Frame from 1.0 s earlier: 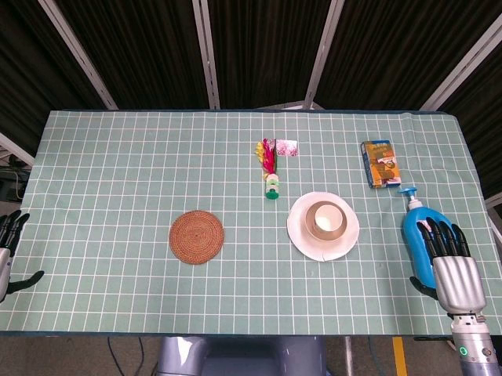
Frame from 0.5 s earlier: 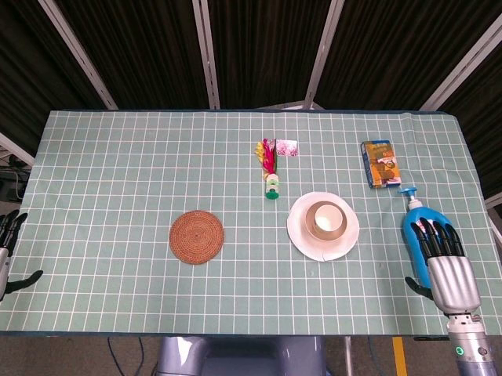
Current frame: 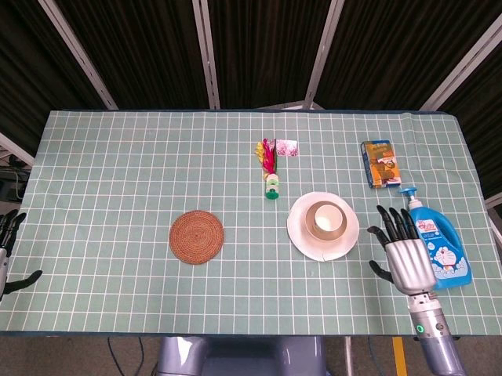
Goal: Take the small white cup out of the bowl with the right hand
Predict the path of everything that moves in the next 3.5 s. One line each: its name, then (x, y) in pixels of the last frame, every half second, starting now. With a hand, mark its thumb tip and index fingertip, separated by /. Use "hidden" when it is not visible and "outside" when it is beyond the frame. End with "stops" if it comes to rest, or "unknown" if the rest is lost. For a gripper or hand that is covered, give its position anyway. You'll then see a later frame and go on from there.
small white cup: (327, 218) (327, 218) (327, 218) (327, 218) (330, 216) (353, 213) (379, 244) (380, 252)
right robot hand: (370, 262)/(368, 230) (348, 246)/(347, 230) (335, 240)/(335, 227) (332, 233)/(333, 227) (335, 231)/(335, 227) (358, 229)/(358, 225) (383, 260)/(384, 256) (385, 267)/(385, 264)

